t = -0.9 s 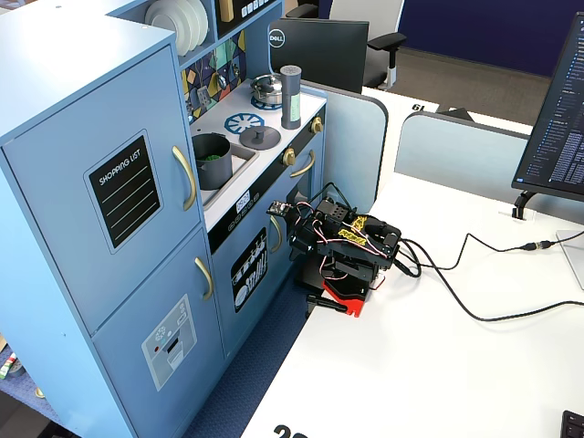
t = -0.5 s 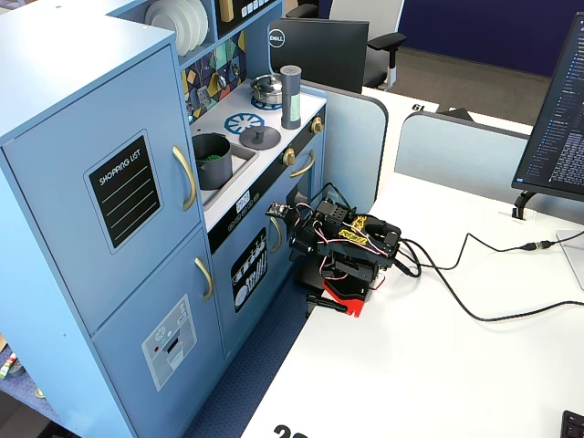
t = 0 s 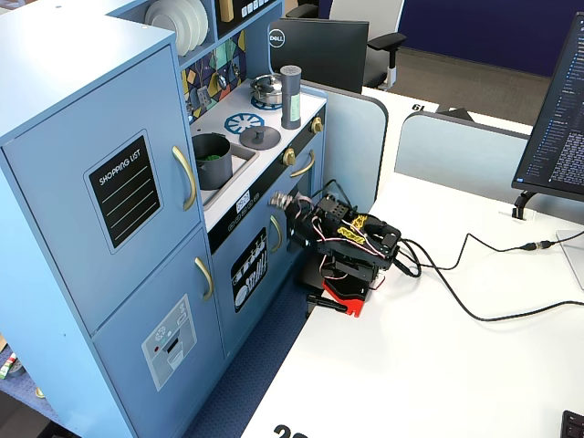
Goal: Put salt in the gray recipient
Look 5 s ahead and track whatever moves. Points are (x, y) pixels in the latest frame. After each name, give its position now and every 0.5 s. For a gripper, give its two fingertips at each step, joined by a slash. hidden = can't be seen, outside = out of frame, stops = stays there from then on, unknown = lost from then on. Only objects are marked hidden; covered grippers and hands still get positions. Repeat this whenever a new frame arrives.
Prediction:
gray salt shaker: (291, 98) (291, 98) (291, 98) (291, 98) (281, 92) (269, 85) (241, 90) (214, 108) (199, 116) stops
black robot gripper: (288, 249)/(292, 251) (295, 160)/(306, 162) (280, 118)/(303, 118) (271, 103)/(298, 102) (262, 92)/(286, 95) (254, 81)/(273, 89) (232, 80)/(243, 97) (203, 92)/(209, 116) (189, 98)/(189, 124) stops

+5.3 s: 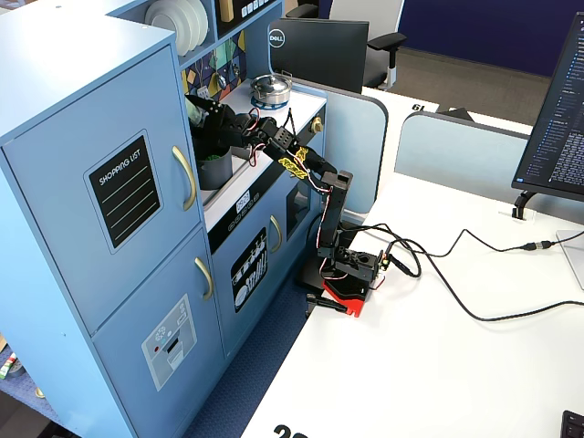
gray salt shaker: (196, 115) (199, 130) (197, 124) (210, 105) (267, 83) (283, 89) (286, 91) (288, 96) stops
black robot gripper: (186, 95)/(186, 123) (190, 115)/(189, 138) (187, 107)/(188, 133) (198, 89)/(205, 114) (254, 80)/(272, 87) (271, 92)/(289, 92) (273, 94)/(292, 94) (272, 99)/(295, 98) (275, 125)/(296, 124) (285, 175)/(297, 176) (287, 215)/(295, 216)

